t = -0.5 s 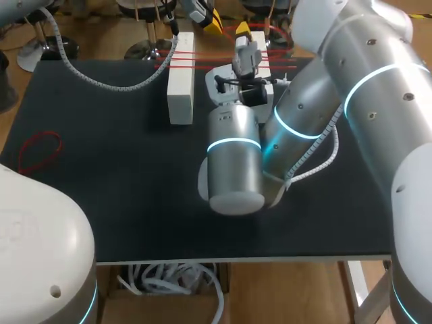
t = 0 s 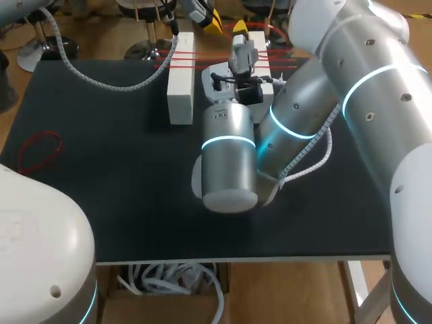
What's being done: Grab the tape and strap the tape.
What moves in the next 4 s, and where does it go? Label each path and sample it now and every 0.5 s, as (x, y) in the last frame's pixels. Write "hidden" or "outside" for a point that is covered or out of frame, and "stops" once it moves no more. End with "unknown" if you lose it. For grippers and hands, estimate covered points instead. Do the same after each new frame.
red cable tie loop: (256, 38) (255, 39) (254, 40) (254, 41) (253, 38) (253, 36) (255, 28) (249, 31) (220, 38)
robot's left gripper: (218, 27) (218, 27) (218, 27) (218, 27) (218, 27) (218, 27) (218, 27) (218, 27) (172, 39)
robot's right gripper: (243, 26) (242, 27) (242, 28) (240, 30) (235, 30) (228, 33) (228, 33) (250, 43) (254, 42)

